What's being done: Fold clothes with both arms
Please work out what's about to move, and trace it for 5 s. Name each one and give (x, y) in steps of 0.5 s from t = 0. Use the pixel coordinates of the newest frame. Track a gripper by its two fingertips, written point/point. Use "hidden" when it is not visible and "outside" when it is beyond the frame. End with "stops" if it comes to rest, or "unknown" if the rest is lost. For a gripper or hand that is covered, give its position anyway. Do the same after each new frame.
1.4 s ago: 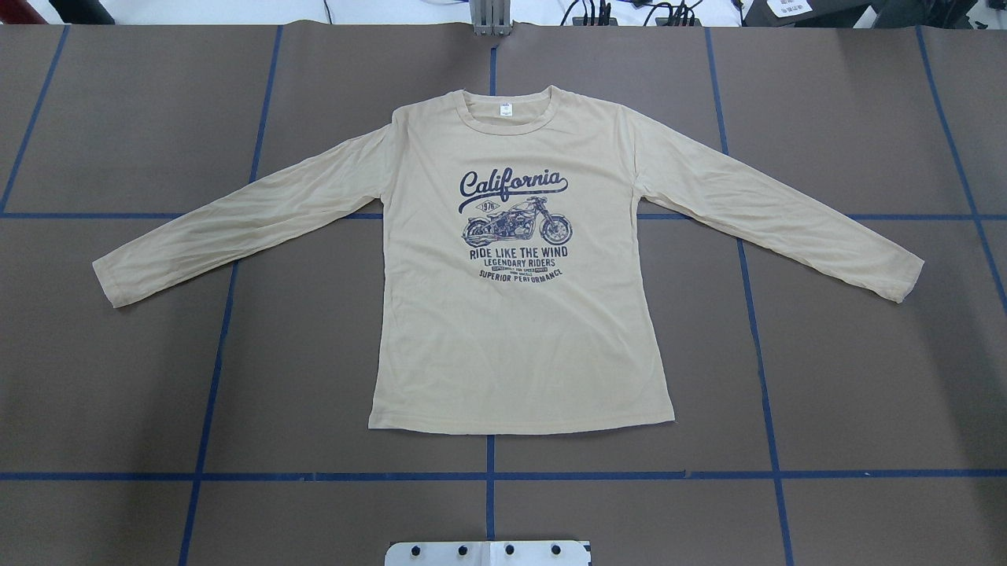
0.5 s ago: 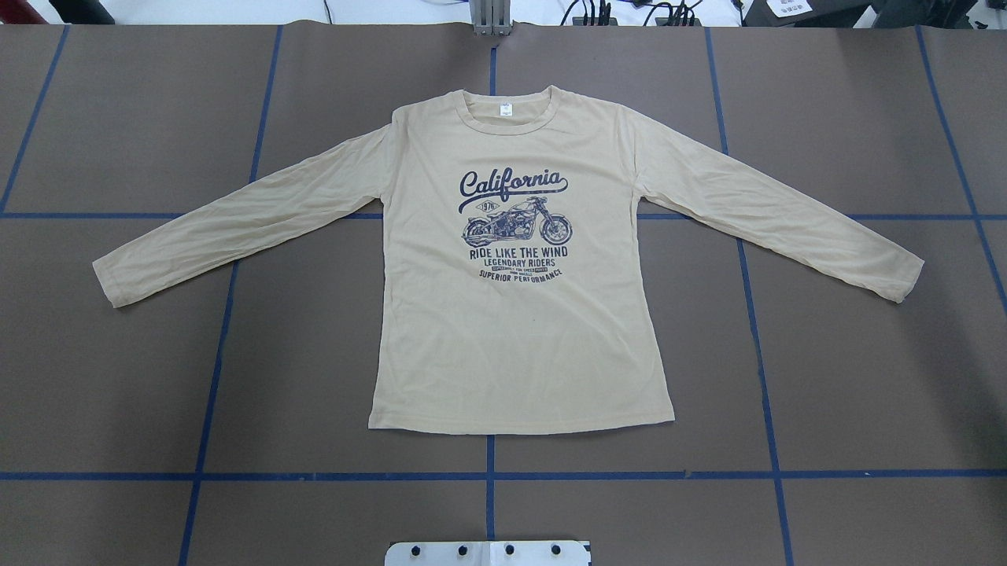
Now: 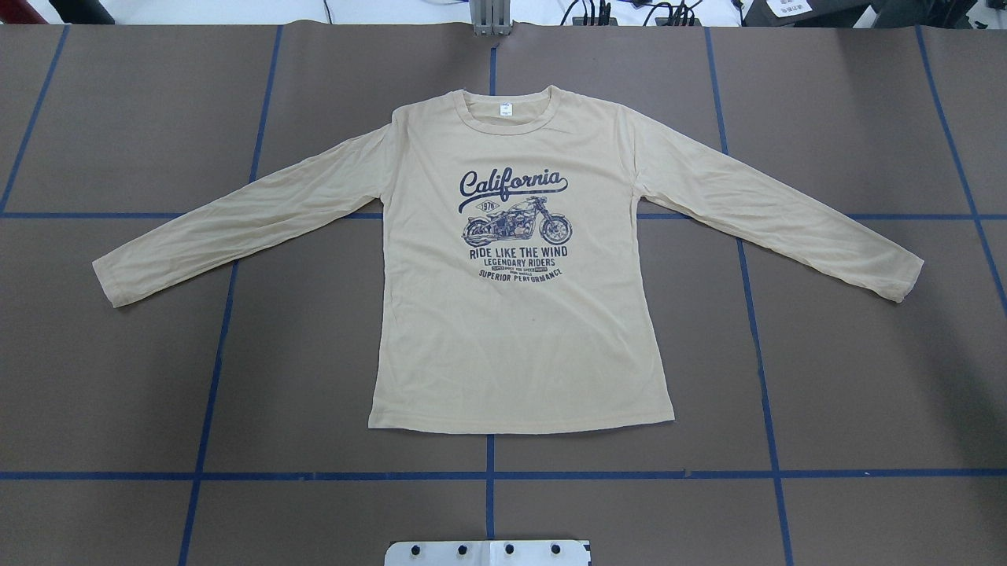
robot's right gripper: outside (942, 181)/(1002, 171) (878, 206)/(935, 203) (896, 240)/(943, 235) (897, 244)/(939, 242) (894, 252)/(932, 250) (889, 257)/(924, 254) (891, 259)/(922, 257) (895, 261)/(919, 259) (906, 262)/(909, 261) (901, 257)/(902, 256)

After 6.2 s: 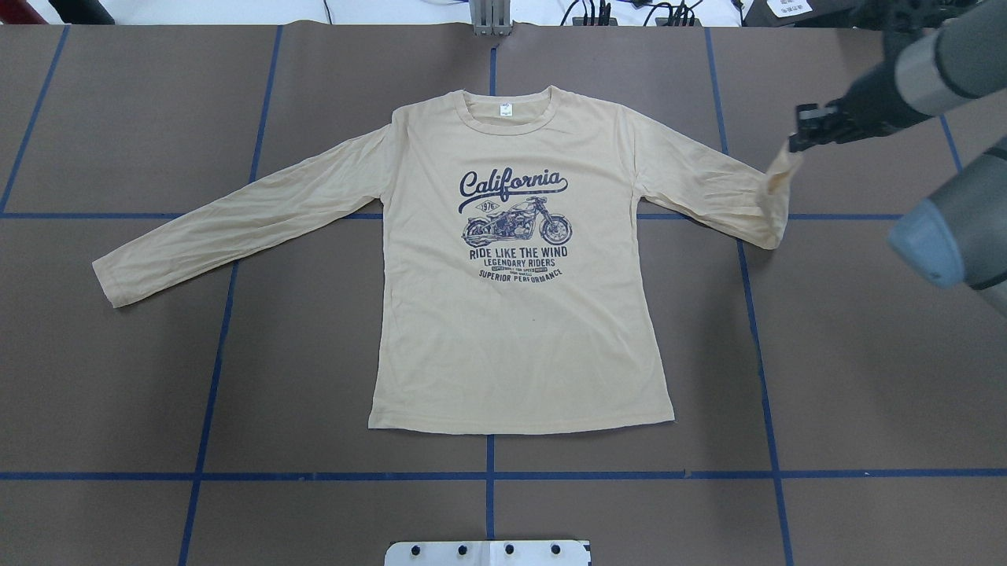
cream long-sleeved shirt: (497, 253) (481, 255) stops
robot's left gripper: outside outside outside outside outside outside outside/(6, 182) outside/(48, 230) (44, 246)/(96, 262) (80, 270)/(131, 288) (98, 279)/(136, 293)
robot's right gripper: (709, 143)/(709, 143) (545, 119)/(546, 119) (428, 106)/(429, 106) (382, 136)/(383, 136) (357, 132)/(377, 136) (350, 96)/(410, 108) (458, 88)/(522, 96) (647, 113)/(712, 110) (785, 174)/(848, 162) (819, 203)/(880, 190) (819, 205)/(880, 191)

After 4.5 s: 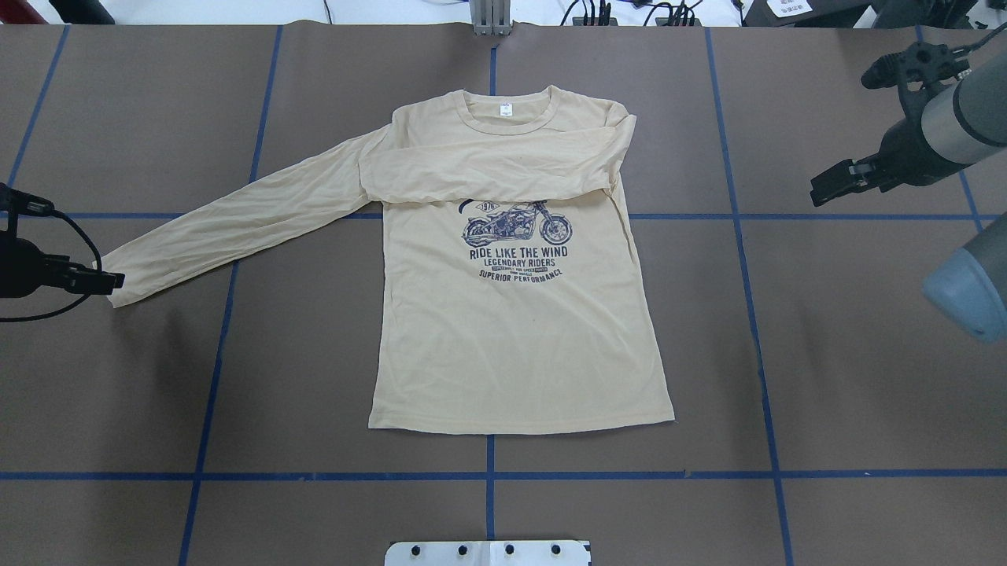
cream long-sleeved shirt: (475, 259) (475, 259) (475, 259) (477, 259) (482, 259) (487, 259) (494, 260) (502, 262) (510, 264) stops
robot's left gripper: (78, 269)/(130, 287) (96, 279)/(136, 294) (109, 285)/(129, 292) (118, 289)/(118, 289) (126, 285)/(126, 286) (192, 250)/(193, 250) (296, 188)/(297, 188) (396, 131)/(396, 131) (505, 84)/(505, 84) (571, 133)/(572, 133) (608, 154)/(614, 152)

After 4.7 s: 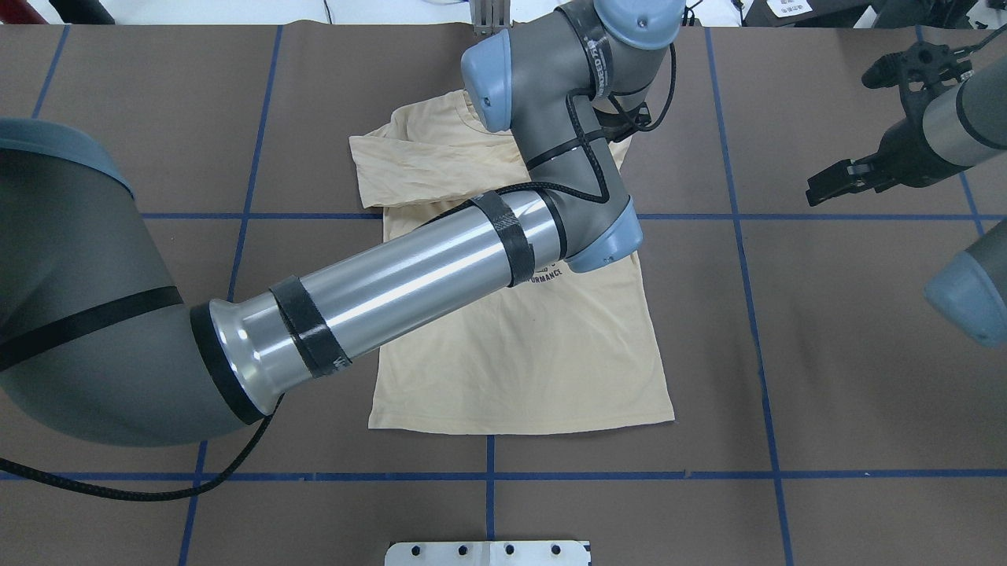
robot's left gripper: (593, 151)/(593, 151) (612, 153)/(645, 137) (589, 164)/(649, 147) (469, 208)/(529, 207) (350, 256)/(409, 264) (333, 326)/(392, 335) (355, 390)/(410, 394) (366, 416)/(409, 419) (369, 419)/(405, 421) stops
robot's right gripper: (810, 199)/(871, 186) (804, 195)/(865, 184) (783, 191)/(844, 182) (730, 209)/(793, 207) (685, 271)/(748, 273) (679, 352)/(744, 353) (675, 367)/(741, 368) stops

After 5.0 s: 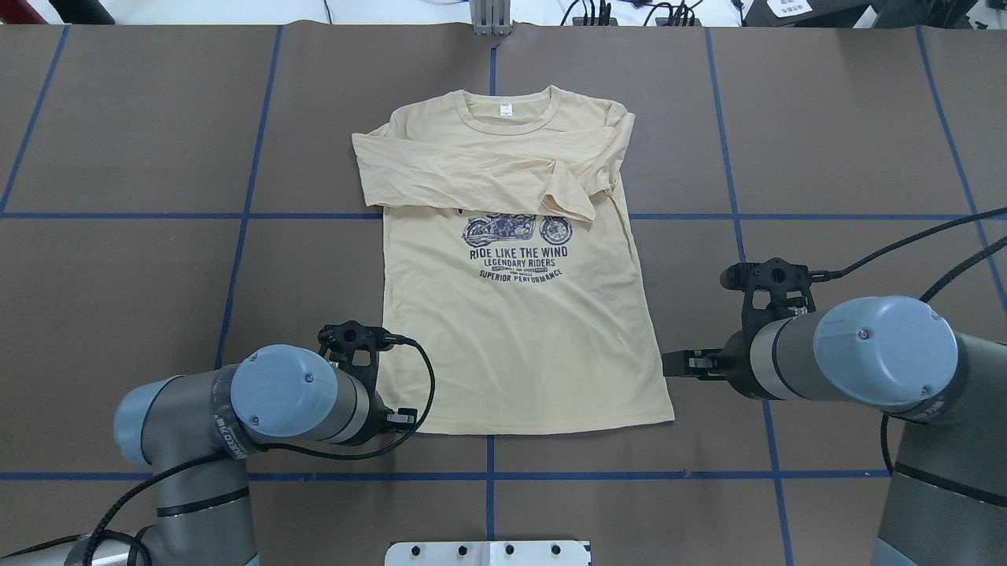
cream long-sleeved shirt: (511, 264) (511, 264) (511, 264) (511, 264) (511, 264) (511, 265) (511, 266) (511, 266) (511, 266) (506, 272) (498, 327)
robot's left gripper: (373, 422)/(399, 424) (388, 422)/(390, 422) (393, 420)/(395, 420) (397, 419)/(398, 419) (399, 421)/(401, 421) (397, 424)/(399, 424) (396, 427)/(397, 427) (396, 429)/(397, 429) (396, 429)/(397, 429) (391, 431)/(392, 431) (358, 486)/(360, 486)
robot's right gripper: (673, 368)/(739, 369) (673, 369)/(738, 370) (666, 377)/(730, 377) (658, 377)/(720, 379) (641, 398)/(697, 404) (642, 417)/(680, 420) (650, 418)/(681, 420) (649, 418)/(673, 420) (659, 415)/(660, 415) (652, 405)/(652, 405) (661, 466)/(661, 466)

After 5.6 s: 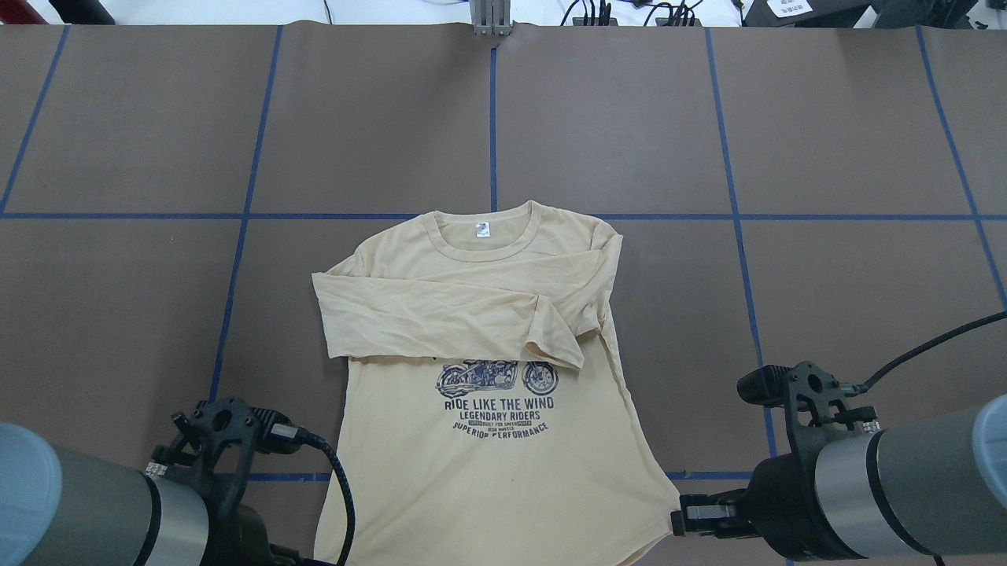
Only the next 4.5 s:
cream long-sleeved shirt: (488, 402) (481, 359) (479, 344) (480, 327) (479, 319) stops
robot's left gripper: outside (335, 480)/(337, 480) (320, 355)/(321, 355) (327, 296)/(329, 296) (339, 277)/(341, 278) (331, 263)/(332, 263) (324, 251)/(349, 254) (299, 257)/(356, 268) (302, 328)/(360, 333) (331, 393)/(385, 394)
robot's right gripper: (681, 515)/(682, 515) (646, 420)/(647, 420) (618, 313)/(619, 313) (613, 267)/(613, 267) (595, 251)/(595, 251) (600, 238)/(600, 238) (598, 225)/(617, 229) (597, 203)/(656, 211) (612, 193)/(671, 198) (613, 192)/(673, 197)

